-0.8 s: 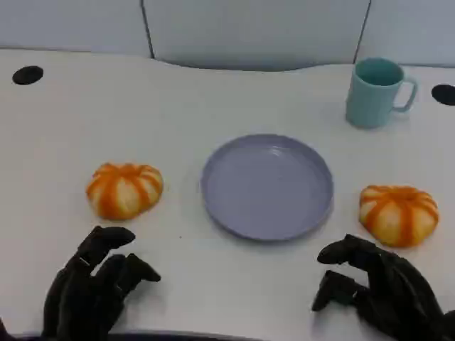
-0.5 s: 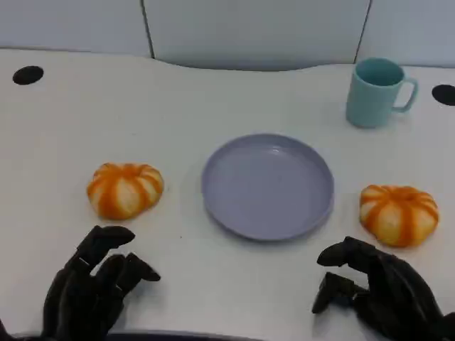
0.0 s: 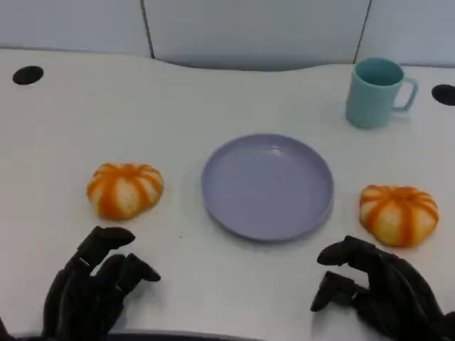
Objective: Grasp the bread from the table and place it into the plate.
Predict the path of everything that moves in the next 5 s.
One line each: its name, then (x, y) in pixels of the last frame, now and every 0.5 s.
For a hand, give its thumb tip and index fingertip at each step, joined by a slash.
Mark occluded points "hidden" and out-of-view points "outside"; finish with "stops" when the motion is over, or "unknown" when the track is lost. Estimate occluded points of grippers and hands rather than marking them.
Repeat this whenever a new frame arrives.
orange striped bread bun: (125, 190) (125, 190) (125, 190) (125, 190) (125, 190) (125, 190) (127, 191) (126, 192) (128, 196) (126, 193) (140, 154)
left robot hand: (158, 278)/(133, 237) (152, 262)/(130, 223) (151, 254)/(157, 188) (138, 234)/(151, 148) (129, 221)/(140, 140) (122, 212)/(132, 142) (125, 215)/(139, 169) (125, 216)/(138, 173) (126, 221)/(138, 178) (124, 218)/(135, 178) (136, 183)/(144, 143)
right robot hand: (313, 308)/(319, 259) (311, 306)/(317, 257) (309, 311)/(316, 262) (308, 309)/(314, 260) (308, 312)/(314, 262) (309, 315)/(314, 265) (311, 322)/(316, 270) (312, 327)/(318, 275) (314, 332)/(321, 280) (313, 332)/(319, 280) (312, 330)/(317, 276)

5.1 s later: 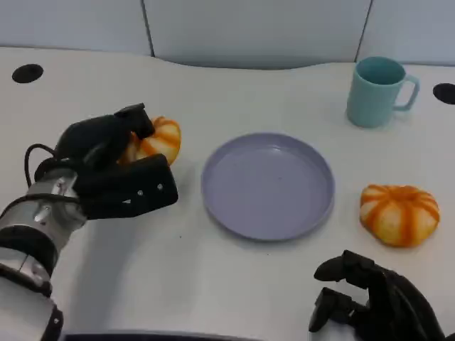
orange striped bread bun: (143, 145) (203, 134) (228, 149) (253, 164) (273, 181) (274, 201) stops
left robot hand: (139, 175)/(147, 134) (191, 163)/(208, 120) (213, 176)/(232, 136) (235, 188)/(257, 152) (251, 198)/(279, 162) (244, 192)/(287, 148) (231, 171)/(276, 117) (198, 178)/(226, 109) (165, 184)/(176, 100) (171, 193)/(132, 155) (154, 253)/(126, 205)
right robot hand: (311, 330)/(316, 276) (307, 327)/(311, 274) (303, 326)/(309, 273) (298, 324)/(306, 273) (295, 323)/(304, 273) (295, 323)/(304, 273) (297, 321)/(305, 271) (298, 318)/(306, 268) stops

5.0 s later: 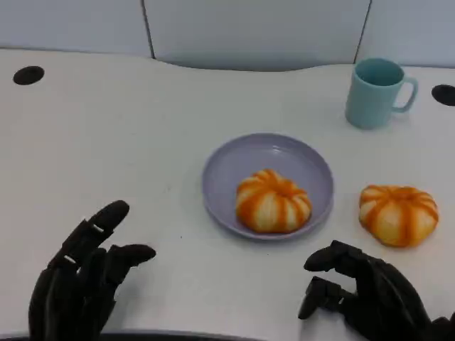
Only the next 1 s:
left robot hand: (154, 253)/(126, 205) (146, 265)/(122, 221) (139, 277)/(119, 237)
right robot hand: (301, 317)/(306, 266) (304, 314)/(310, 263) (307, 310)/(313, 260)

